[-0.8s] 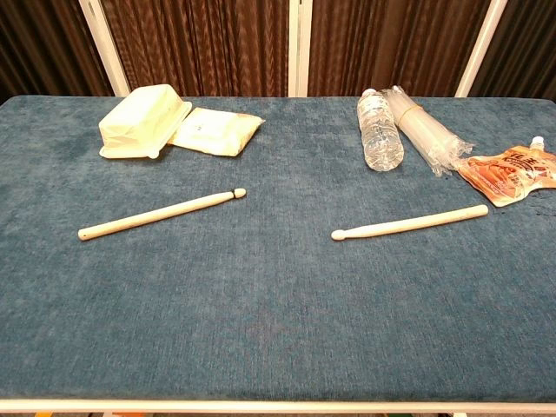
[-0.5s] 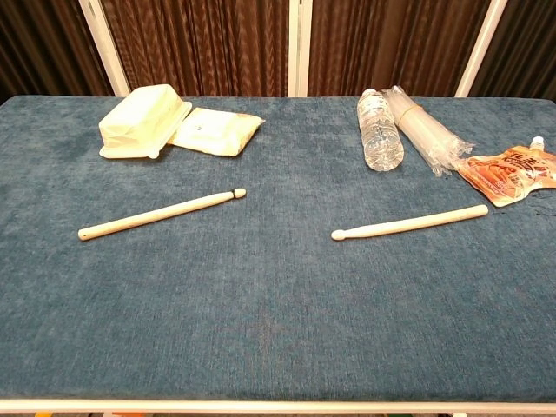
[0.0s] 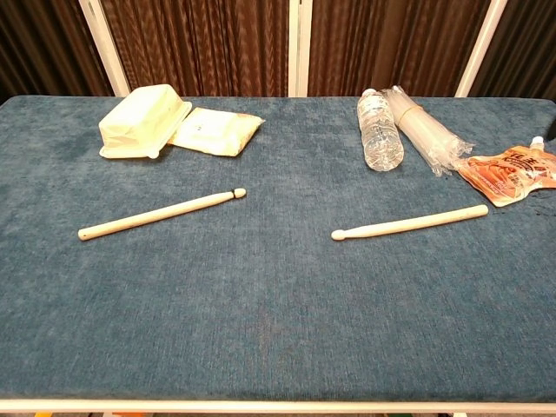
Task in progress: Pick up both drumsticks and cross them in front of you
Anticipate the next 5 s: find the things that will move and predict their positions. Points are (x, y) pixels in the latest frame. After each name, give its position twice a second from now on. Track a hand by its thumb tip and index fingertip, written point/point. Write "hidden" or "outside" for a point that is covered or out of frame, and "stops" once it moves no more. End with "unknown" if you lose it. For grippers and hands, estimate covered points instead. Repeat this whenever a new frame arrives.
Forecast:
wooden drumstick with black band: (162, 214) (162, 214) (162, 214) (162, 214) (162, 214) (162, 214) (162, 214) (162, 214) (162, 214) (168, 201) (228, 148)
plain wooden drumstick: (410, 224) (410, 224) (409, 222) (409, 223) (417, 183) (492, 91) (521, 76) (529, 78) (525, 85) (521, 100) (423, 106)
left robot hand: outside outside outside outside outside (91, 185)/(108, 146) (116, 220)/(131, 188) (117, 239)/(132, 209) (121, 233)/(131, 215) (129, 223)/(135, 208) (180, 186)/(188, 166)
right robot hand: (554, 167)/(547, 140) (478, 223)/(460, 199) (453, 220)/(440, 208) (447, 224)/(439, 212) (462, 189)/(452, 174) outside outside outside outside outside outside

